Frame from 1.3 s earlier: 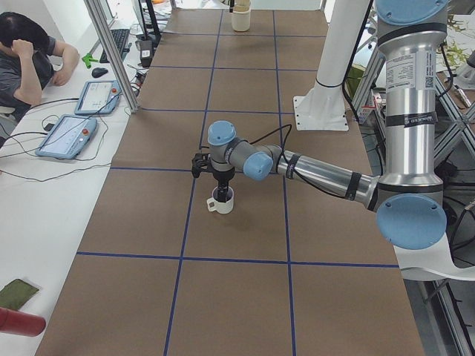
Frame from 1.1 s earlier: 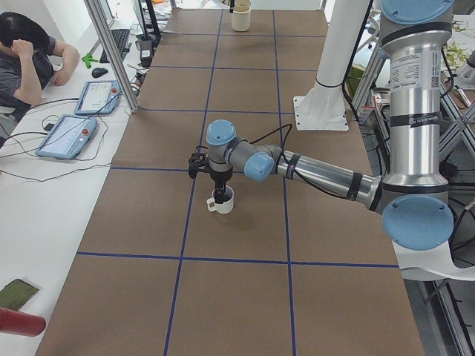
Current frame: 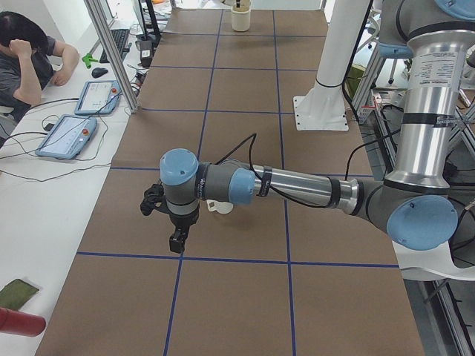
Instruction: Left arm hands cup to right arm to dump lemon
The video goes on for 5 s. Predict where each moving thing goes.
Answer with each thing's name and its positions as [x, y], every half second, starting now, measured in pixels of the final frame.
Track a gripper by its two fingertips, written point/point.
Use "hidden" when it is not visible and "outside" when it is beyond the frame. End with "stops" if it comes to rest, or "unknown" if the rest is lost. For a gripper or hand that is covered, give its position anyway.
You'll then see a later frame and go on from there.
robot's left gripper: [181, 249]/[192, 223] [182, 249]/[191, 224] [184, 248]/[193, 223] [187, 252]/[196, 227] [192, 255]/[200, 229] [194, 256]/[201, 230] [195, 255]/[203, 229] [200, 254]/[208, 228] stops

